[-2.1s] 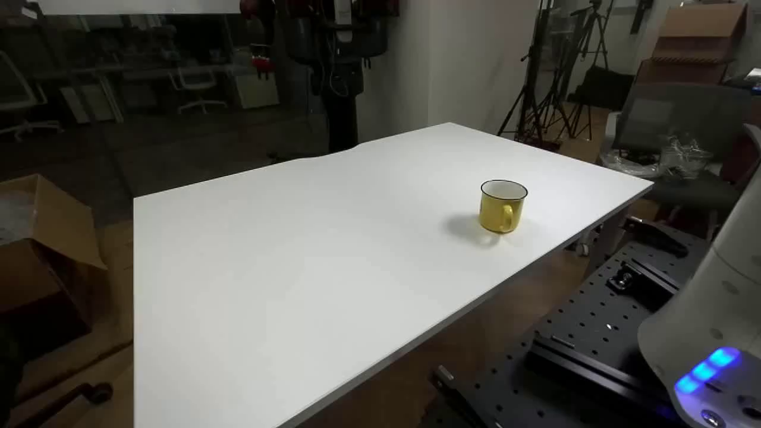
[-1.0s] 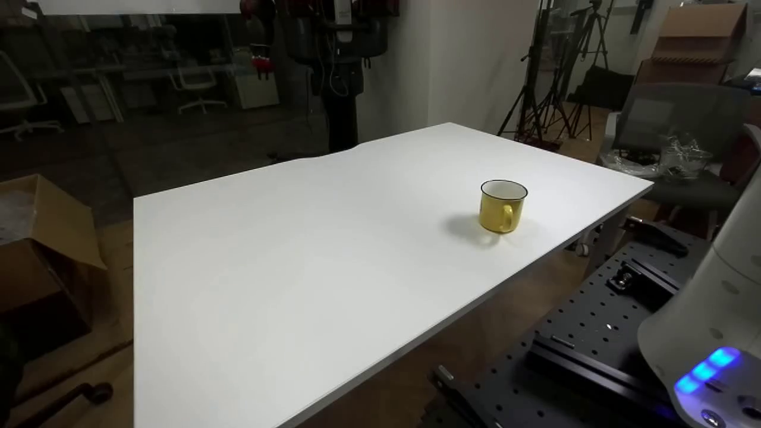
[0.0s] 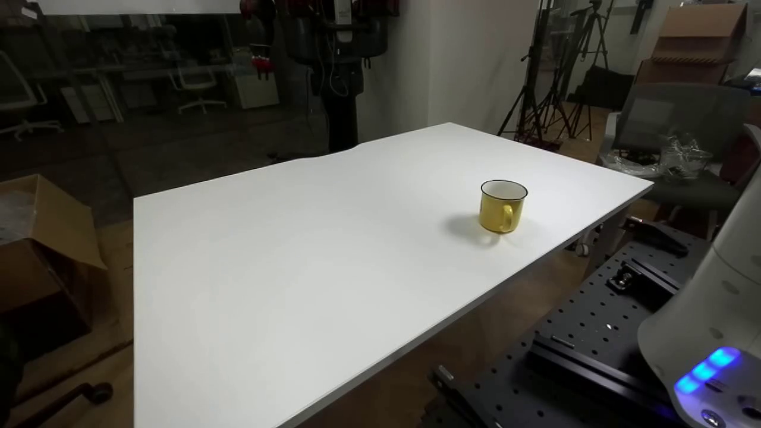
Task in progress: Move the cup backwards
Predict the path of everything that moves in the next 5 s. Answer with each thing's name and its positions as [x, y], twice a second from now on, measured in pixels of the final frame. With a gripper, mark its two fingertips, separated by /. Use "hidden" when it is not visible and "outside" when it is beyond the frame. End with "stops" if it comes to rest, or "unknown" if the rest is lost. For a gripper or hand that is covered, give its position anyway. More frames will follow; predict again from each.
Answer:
gripper: outside outside outside [470, 21]/[433, 31] [478, 33]/[442, 44] [523, 90]/[491, 100] [530, 103]/[499, 114] [522, 106]/[493, 119] [509, 120]/[484, 134] [512, 173]/[491, 188] [508, 176]/[489, 191]

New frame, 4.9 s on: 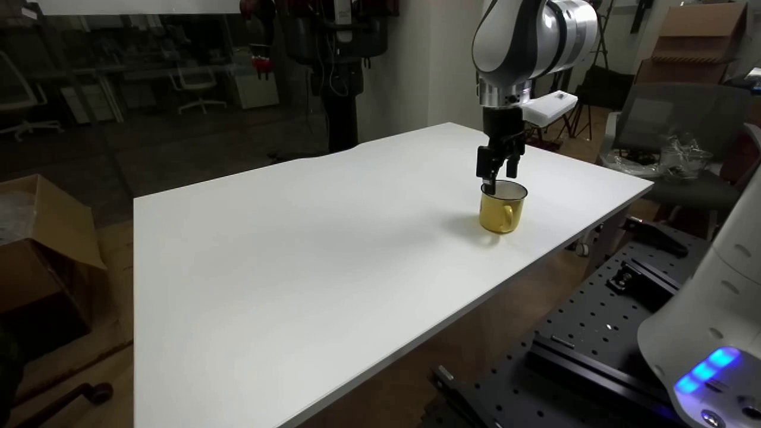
yellow mug: [503, 207] [502, 206] [500, 206] [496, 205] [484, 201] [476, 198] [450, 187] [424, 179] [403, 178] stops
gripper: [509, 176]/[490, 192] [494, 179]/[476, 196] [491, 196]/[474, 212] [483, 203]/[474, 211] [472, 202]/[470, 204] [471, 202]/[469, 204] [459, 194]/[457, 196] [410, 177]/[408, 179] [393, 176]/[390, 176] stops

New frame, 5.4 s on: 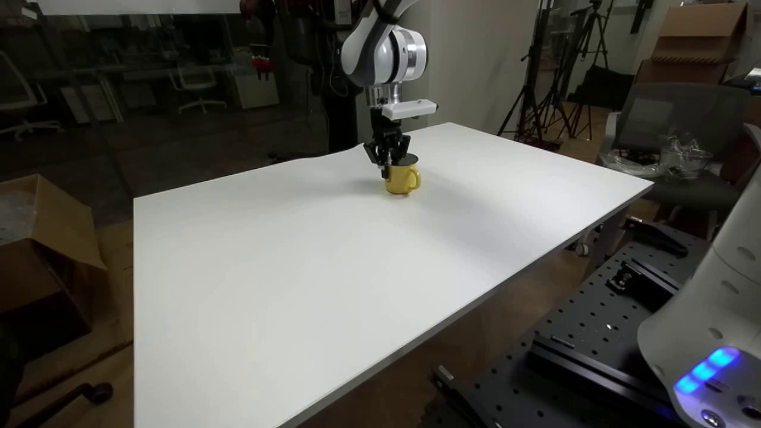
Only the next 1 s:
gripper: [395, 174]/[385, 177] [397, 169]/[380, 175] [390, 147]/[366, 156]

